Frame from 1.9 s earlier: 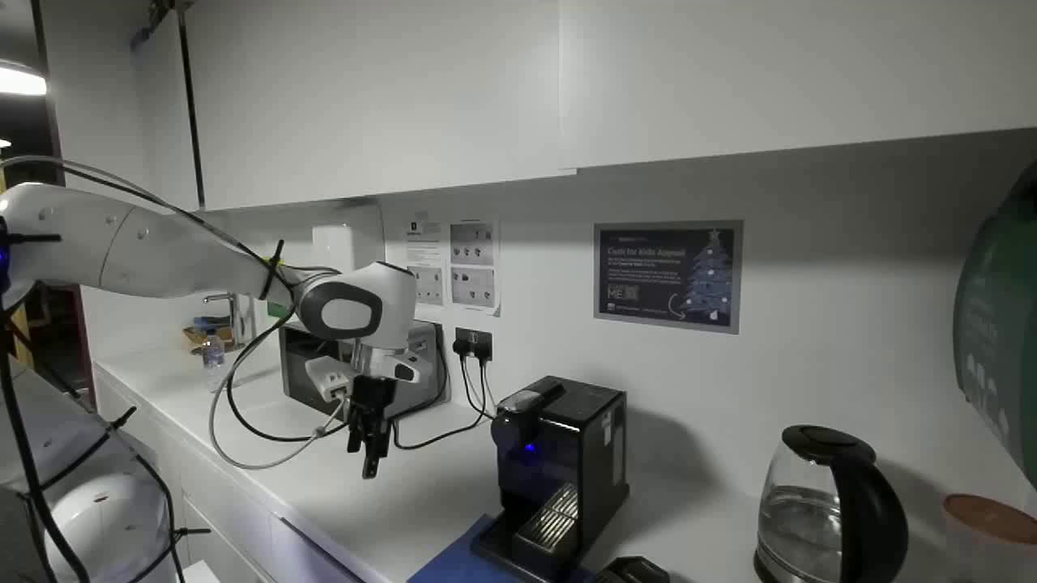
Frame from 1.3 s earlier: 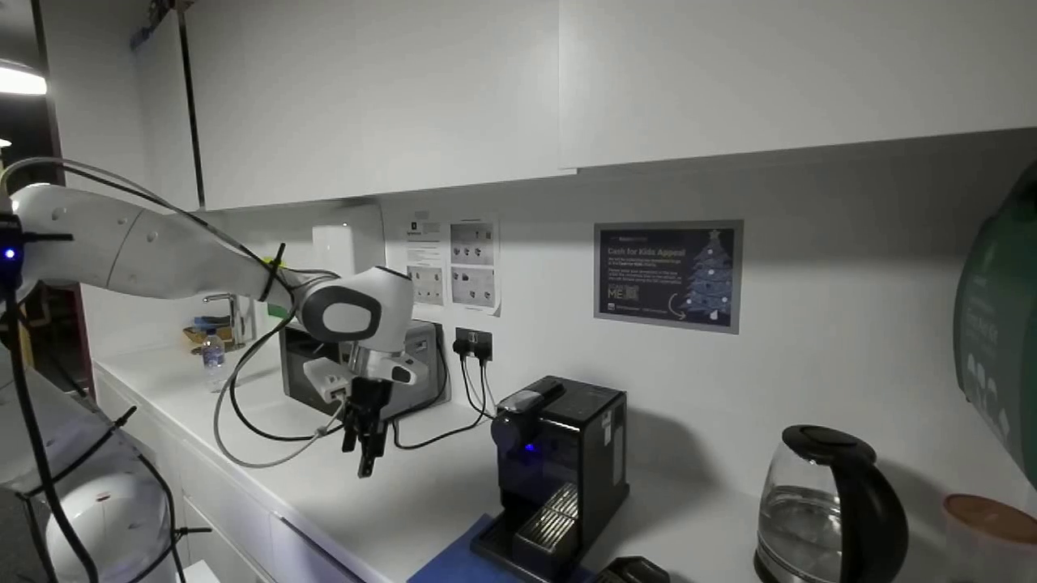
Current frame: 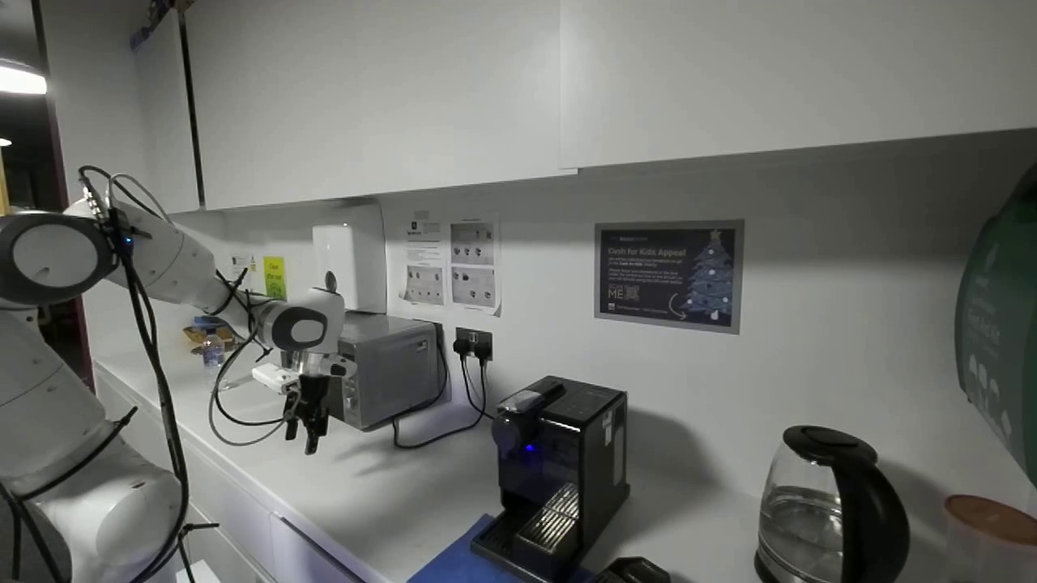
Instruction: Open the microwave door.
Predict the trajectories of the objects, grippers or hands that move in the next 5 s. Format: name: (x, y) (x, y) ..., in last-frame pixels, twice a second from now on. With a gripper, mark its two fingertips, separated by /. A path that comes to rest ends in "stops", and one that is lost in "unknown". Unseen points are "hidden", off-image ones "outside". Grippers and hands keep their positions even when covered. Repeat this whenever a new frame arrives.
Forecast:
gripper: (311, 454)/(292, 441) (312, 450)/(294, 439) (323, 444)/(308, 437) (327, 432)/(321, 429) stops

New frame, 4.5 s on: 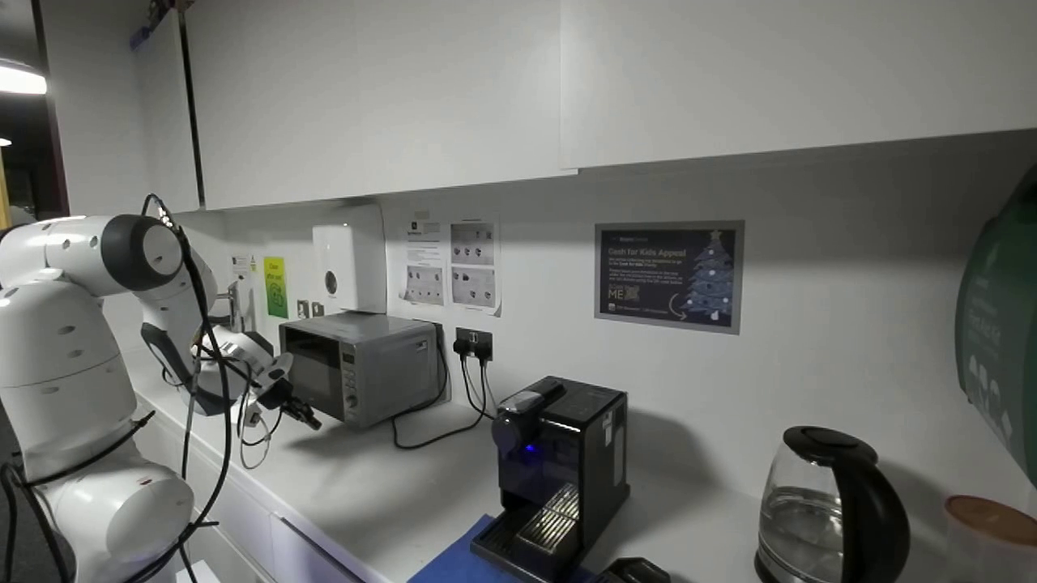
gripper: (319, 426)/(318, 426) (320, 429)/(320, 429) (322, 434)/(322, 434) (328, 436)/(328, 436) (330, 431)/(330, 431) (336, 427)/(336, 427) (339, 423)/(339, 423) (342, 426)/(342, 426) (346, 425)/(345, 425) stops

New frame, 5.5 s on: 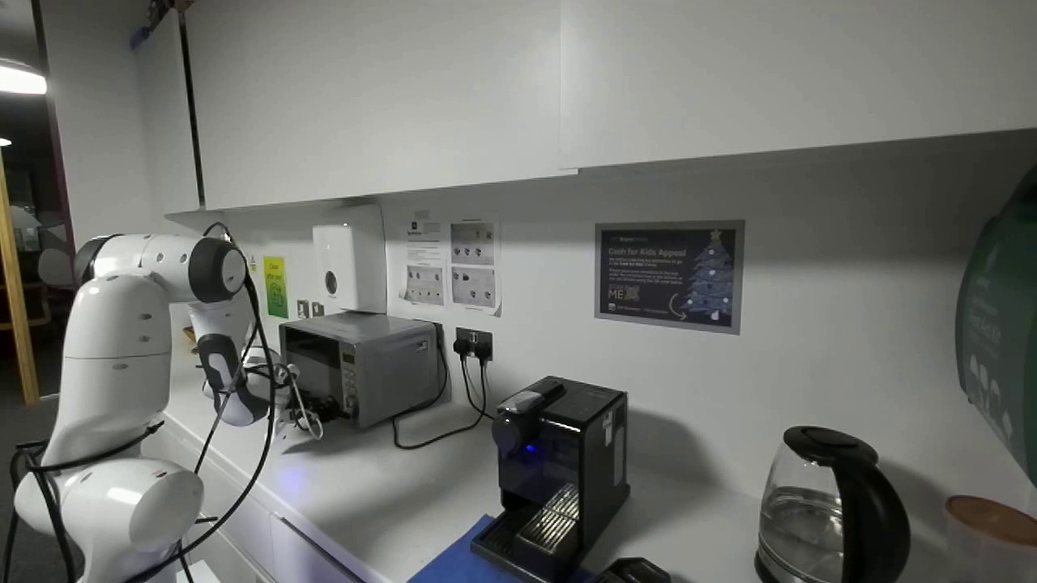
gripper: (349, 418)/(349, 419) (349, 417)/(349, 417) (351, 419)/(351, 419) (353, 420)/(353, 420) (354, 420)/(354, 420) (356, 419)/(356, 420) (357, 420)/(357, 420) (356, 420)/(356, 420) (355, 420)/(355, 420) (345, 413)/(344, 413) (322, 420)/(321, 420)

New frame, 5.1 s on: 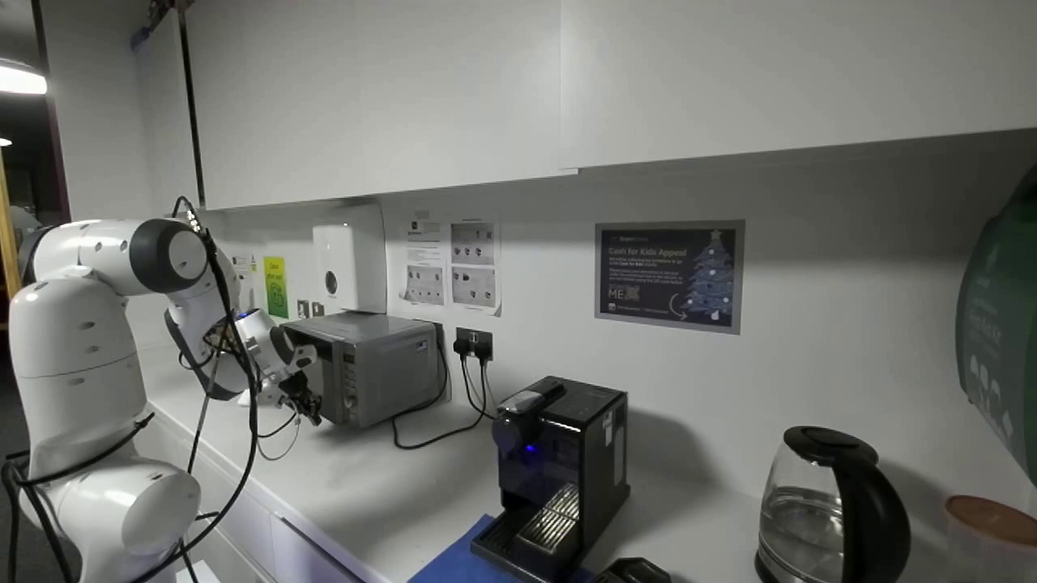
gripper: (318, 423)/(318, 423) (298, 424)/(298, 424) (292, 416)/(292, 416) (301, 405)/(300, 405) (313, 386)/(313, 386) (315, 367)/(315, 367) (314, 344)/(313, 344) (319, 329)/(319, 329) (331, 317)/(331, 317) (343, 322)/(343, 322) (345, 331)/(345, 331)

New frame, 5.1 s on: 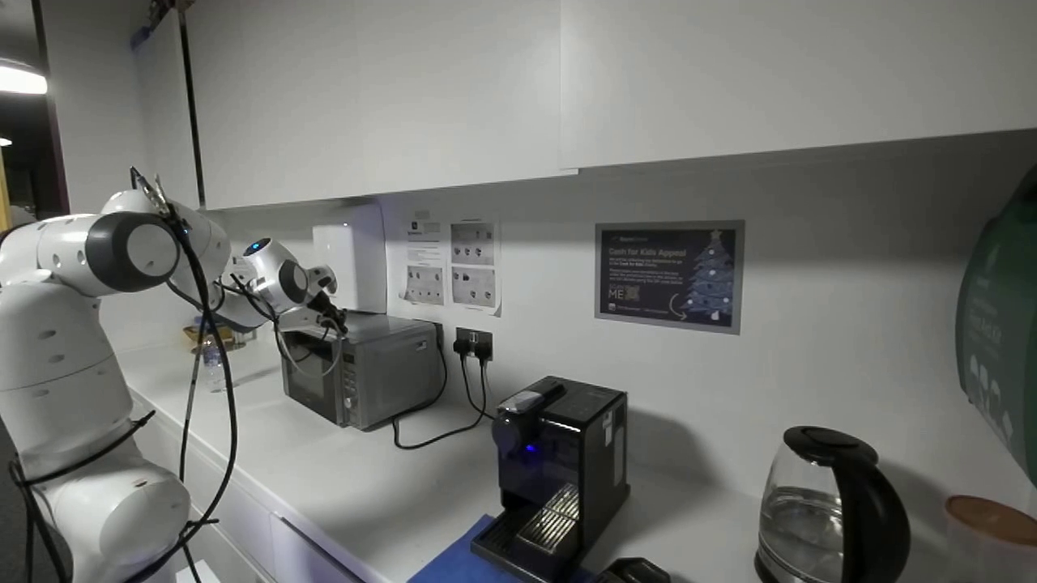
microwave door: (311, 374) (310, 374) (301, 377) (286, 379) (259, 381) (244, 382) (240, 382) (237, 381) (233, 380) (228, 378) (221, 376)
gripper: (345, 333)/(345, 333) (340, 333)/(340, 333) (314, 339)/(314, 339) (295, 339)/(294, 339) (263, 345)/(263, 345) (252, 353)/(251, 353) (250, 342)/(250, 342) (240, 344)/(240, 344) (248, 362)/(248, 362) (248, 353)/(247, 353) (238, 344)/(238, 344)

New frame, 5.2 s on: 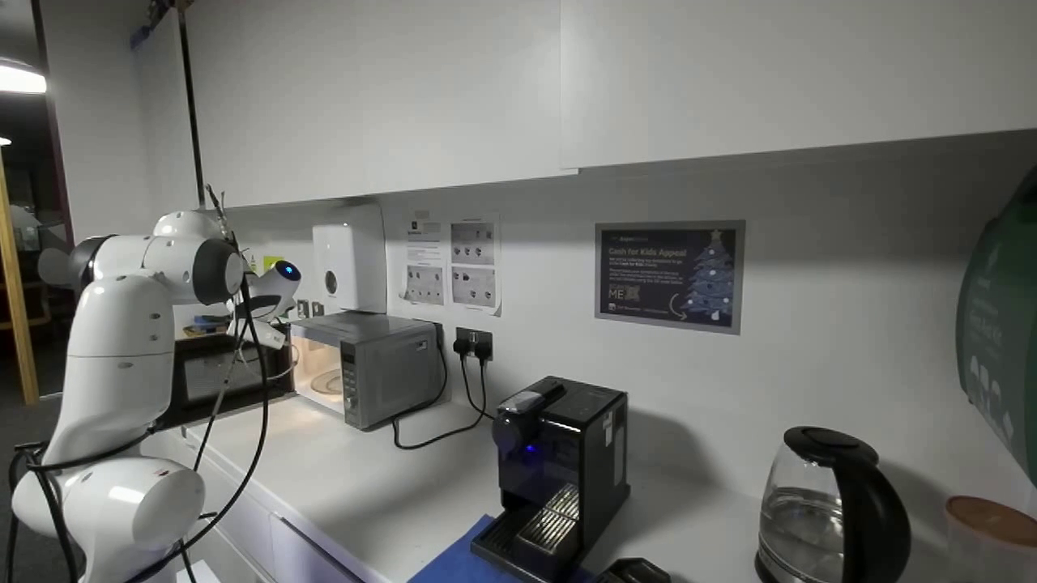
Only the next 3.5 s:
gripper: (240, 346)/(240, 346) (241, 357)/(240, 357) (231, 361)/(230, 361) (210, 364)/(210, 364) (190, 357)/(180, 360) (160, 338)/(140, 347) (156, 335)/(138, 344) (167, 341)/(152, 349)

